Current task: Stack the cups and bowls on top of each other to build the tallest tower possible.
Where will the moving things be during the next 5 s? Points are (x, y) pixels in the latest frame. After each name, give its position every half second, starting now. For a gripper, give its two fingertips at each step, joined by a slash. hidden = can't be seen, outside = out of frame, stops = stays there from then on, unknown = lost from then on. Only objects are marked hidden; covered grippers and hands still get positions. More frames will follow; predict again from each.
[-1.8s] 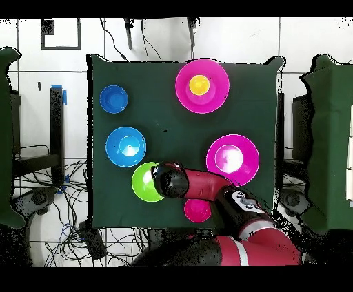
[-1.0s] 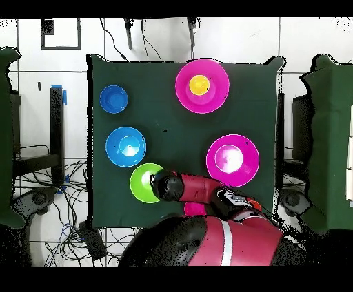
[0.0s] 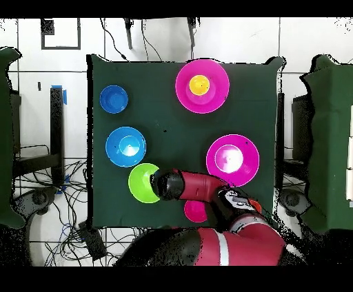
green bowl: (148, 183) (158, 176) (163, 162) (160, 149) (162, 141) (168, 125) (176, 113) (183, 107) (189, 105) (196, 100) (204, 95)
gripper: (162, 177)/(163, 177) (172, 177)/(172, 177) (178, 163)/(178, 163) (176, 151)/(176, 151) (179, 141)/(179, 141) (185, 126)/(185, 126) (192, 114)/(192, 114) (197, 110)/(197, 110) (203, 108)/(203, 108) (209, 102)/(209, 102) (217, 95)/(217, 95)

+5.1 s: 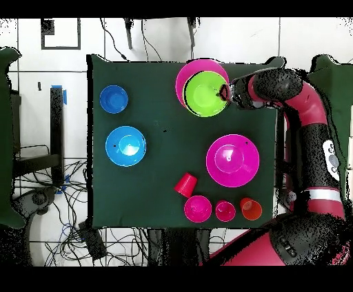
green bowl: (206, 94) (207, 94) (201, 93) (195, 89) (196, 80) (199, 82) stops
gripper: (219, 94)/(219, 94) (220, 94)/(220, 94) (214, 93)/(214, 93) (208, 87)/(208, 87) (210, 80)/(210, 80) (213, 81)/(213, 81) (212, 83)/(212, 83) (212, 84)/(213, 84) (208, 85)/(217, 84) (209, 87)/(218, 85) (213, 91)/(222, 89)

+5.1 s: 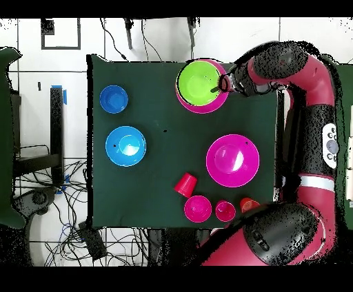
gripper: (215, 90)/(224, 88) (219, 87)/(228, 85) (210, 95)/(219, 92) (192, 104)/(202, 100) (175, 112)/(186, 107) (172, 129)/(183, 125) (175, 151)/(187, 147) (183, 165)/(194, 162) (191, 169)/(202, 166) (196, 170)/(207, 167) (202, 174)/(213, 173)

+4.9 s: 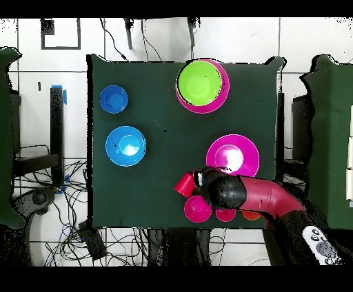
small pink cup: (225, 210) (225, 210) hidden hidden hidden hidden (227, 216) (229, 218) stops
gripper: (200, 172)/(210, 170) (206, 180)/(217, 179) (209, 189)/(219, 188) (211, 199)/(221, 197) (212, 205)/(222, 204) (216, 211)/(225, 209) (220, 212)/(230, 211) (224, 210)/(235, 209) (228, 207)/(238, 205) (227, 195)/(237, 193) (224, 186)/(235, 185)

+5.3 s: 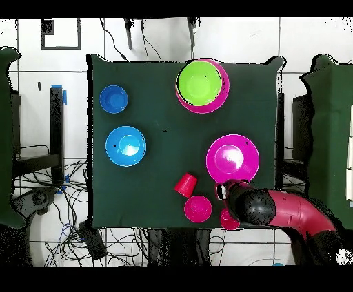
large magenta bowl: (233, 160) (233, 160) (233, 160) (233, 160) (233, 160) (233, 160) (233, 160) (233, 160) (234, 163) (235, 166) (235, 170)
gripper: (221, 184)/(232, 183) (221, 183)/(232, 181) (224, 183)/(235, 181) (229, 182)/(240, 180) (231, 177)/(242, 175) (230, 176)/(240, 175) (230, 176)/(240, 175) (231, 178)/(241, 177) (230, 184)/(240, 183) (232, 189)/(242, 188) (237, 191)/(247, 190)

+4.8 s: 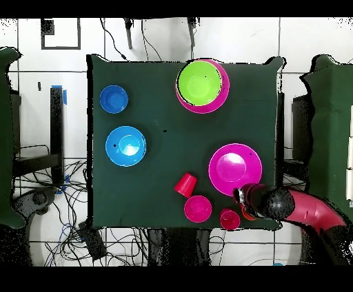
orange cup: (251, 209) (251, 209) (251, 209) (251, 209) (251, 209) (251, 209) (251, 209) (250, 209) (248, 209) (247, 207) (247, 203)
gripper: (235, 191)/(245, 190) (239, 187)/(250, 186) (235, 180)/(246, 180) (238, 184)/(249, 183) (244, 189)/(254, 187) (256, 197)/(267, 197) (259, 204)/(269, 204) (250, 205)/(260, 204) (241, 203)/(250, 202) (245, 198)/(253, 198) (247, 198)/(250, 198)

